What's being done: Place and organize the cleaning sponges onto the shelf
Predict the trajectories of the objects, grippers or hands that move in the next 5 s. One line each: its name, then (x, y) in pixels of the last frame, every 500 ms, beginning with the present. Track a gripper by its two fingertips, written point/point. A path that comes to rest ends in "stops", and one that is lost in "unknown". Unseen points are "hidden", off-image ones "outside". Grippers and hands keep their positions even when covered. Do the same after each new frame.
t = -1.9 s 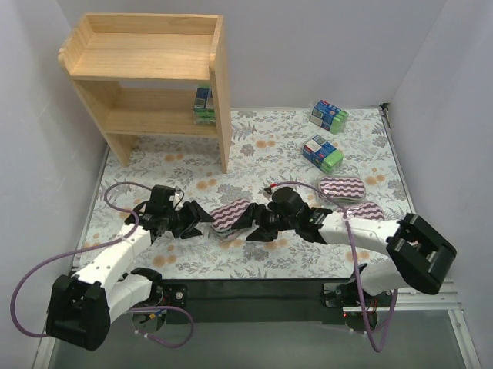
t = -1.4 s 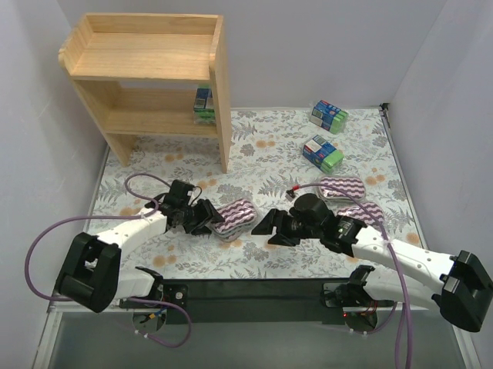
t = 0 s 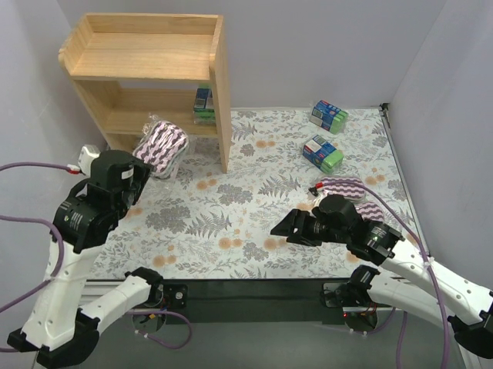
pink zigzag sponge pack: (161, 149) (150, 123) (153, 110) (165, 107) (176, 104) stops
pink zigzag sponge pack: (358, 218) (358, 218) (358, 218) (358, 218) (358, 218) (358, 218) hidden (358, 218) (355, 218) (348, 218) (335, 222)
left gripper: (153, 166)/(149, 172) (144, 137)/(140, 144) (148, 123)/(144, 130) (159, 119)/(156, 127) (171, 115)/(168, 123) (169, 104)/(170, 125) (168, 117)/(167, 144) (186, 164)/(177, 186) (196, 187)/(183, 204) (188, 183)/(174, 201) (178, 115)/(171, 141)
right gripper: (270, 232)/(287, 241) (276, 231)/(292, 238) (279, 228)/(295, 236) (279, 226)/(296, 234) (279, 224)/(297, 231) (286, 221)/(304, 228) (313, 210)/(329, 219) (340, 199)/(353, 210) (344, 212)/(357, 234) (337, 217)/(347, 234) (323, 225)/(335, 241)

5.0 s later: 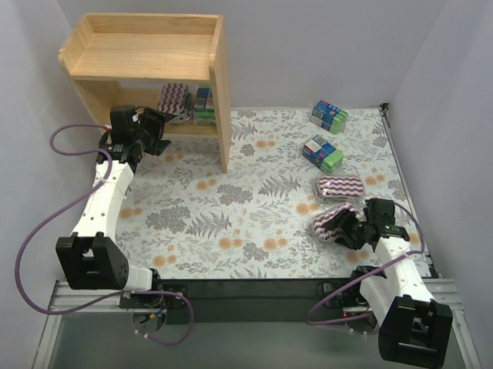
pink zigzag sponge pack: (175, 102) (175, 102) (173, 104) (156, 104) (144, 83) (170, 51) (191, 36) (189, 40) stops
pink zigzag sponge pack: (335, 222) (332, 223) (330, 224) (329, 222) (327, 220) (327, 220) (327, 219) (326, 216) (315, 215) (290, 213) (259, 211)
left gripper: (178, 115)/(171, 141) (177, 111)/(174, 130) (174, 113)/(171, 125) (157, 118)/(153, 129) (145, 99)/(141, 113) (169, 64)/(165, 76) (191, 50)/(186, 62) (183, 51)/(181, 74) (176, 106)/(172, 131) (186, 158)/(177, 179) (202, 184)/(191, 203)
right gripper: (323, 225)/(335, 241) (320, 227)/(333, 242) (318, 228)/(332, 243) (318, 226)/(332, 241) (318, 223)/(333, 237) (319, 223)/(333, 236) (319, 222)/(333, 234) (320, 221)/(332, 231) (314, 225)/(325, 231) (290, 223)/(300, 230) (258, 217)/(267, 225)

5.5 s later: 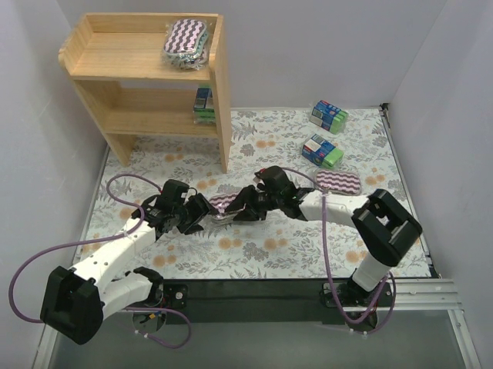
pink zigzag sponge pack: (228, 208) (230, 207) (232, 207) (212, 194) (177, 172) (156, 146) (156, 115) (171, 105) (180, 101) stops
left gripper: (218, 211)/(204, 228) (219, 209)/(206, 223) (220, 208)/(209, 218) (200, 199)/(191, 207) (167, 184)/(160, 192) (148, 161)/(144, 168) (154, 124)/(151, 132) (167, 114)/(165, 123) (176, 111)/(175, 121) (173, 107)/(175, 128) (183, 137)/(178, 158)
right gripper: (225, 210)/(233, 220) (244, 226)/(255, 234) (263, 241)/(276, 247) (273, 247)/(286, 252) (275, 247)/(288, 252) (277, 245)/(289, 249) (278, 239)/(290, 244) (280, 238)/(293, 242) (282, 234)/(295, 239) (283, 231)/(299, 236) (322, 194)/(338, 211)

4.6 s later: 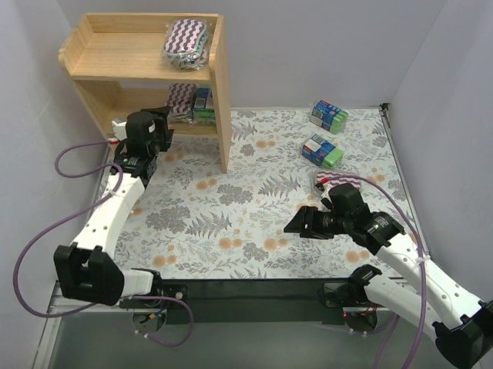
pink zigzag sponge pack: (337, 184) (337, 184) (337, 184) (331, 183) (277, 208) (233, 214) (222, 211) (225, 209) (229, 209) (224, 210) (198, 173)
left gripper: (172, 107)/(174, 130) (186, 145)/(180, 165) (205, 189)/(193, 204) (206, 204)/(193, 217) (208, 214)/(195, 227) (220, 222)/(206, 235) (210, 220)/(200, 233) (210, 208)/(198, 221) (215, 210)/(205, 219) (208, 211)/(200, 218) (185, 182)/(179, 189)
right gripper: (283, 231)/(300, 236) (332, 185)/(347, 204) (335, 182)/(347, 201) (333, 183)/(338, 194) (281, 211)/(290, 218) (235, 218)/(244, 227) (223, 215)/(232, 224) (222, 218)/(231, 228) (228, 226)/(239, 234) (253, 238)/(264, 245) (259, 238)/(270, 245)

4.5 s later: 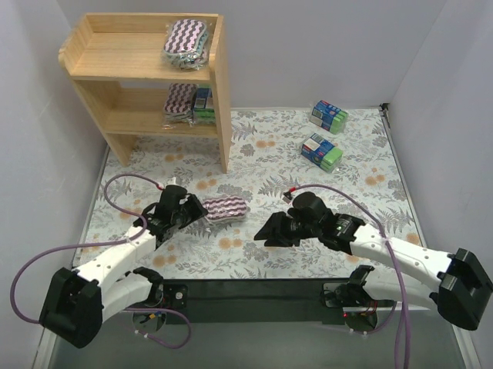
pink zigzag sponge pack: (224, 210) (198, 173) (171, 137) (150, 114) (137, 113) (127, 111) (131, 105) (145, 101) stops
left gripper: (208, 211)/(200, 218) (185, 182)/(179, 189) (162, 153)/(158, 160) (143, 133)/(139, 141) (127, 126)/(123, 135) (118, 123)/(116, 132) (125, 117)/(124, 125) (138, 111)/(138, 119) (143, 109)/(143, 123) (142, 108)/(142, 131) (145, 112)/(143, 139)
right gripper: (253, 238)/(264, 245) (259, 238)/(270, 245) (264, 238)/(276, 244) (268, 238)/(281, 244) (271, 238)/(283, 243) (273, 236)/(285, 241) (277, 228)/(289, 233) (282, 220)/(294, 226) (294, 203)/(307, 212) (312, 178)/(327, 191) (324, 161)/(340, 177)

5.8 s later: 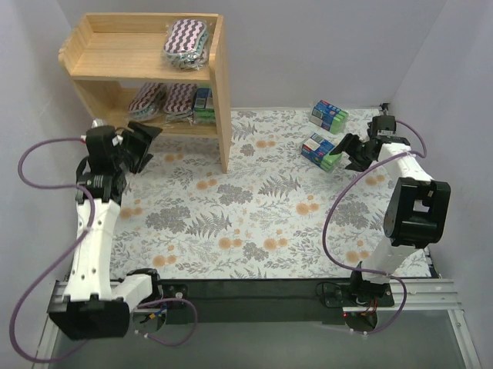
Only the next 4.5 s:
pink zigzag sponge pack: (147, 101) (147, 101) (145, 102) (137, 102) (129, 103) (119, 80) (110, 56) (100, 38) (101, 42) (101, 42)
left gripper: (163, 129)/(153, 155) (147, 114)/(148, 139) (134, 102)/(142, 127) (128, 107)/(132, 126) (122, 111)/(122, 125) (114, 89)/(114, 103) (105, 67)/(106, 81) (95, 48)/(97, 63) (88, 48)/(100, 82) (132, 113)/(140, 142)
right gripper: (330, 153)/(345, 168) (327, 165)/(343, 179) (325, 175)/(341, 188) (324, 175)/(340, 188) stops

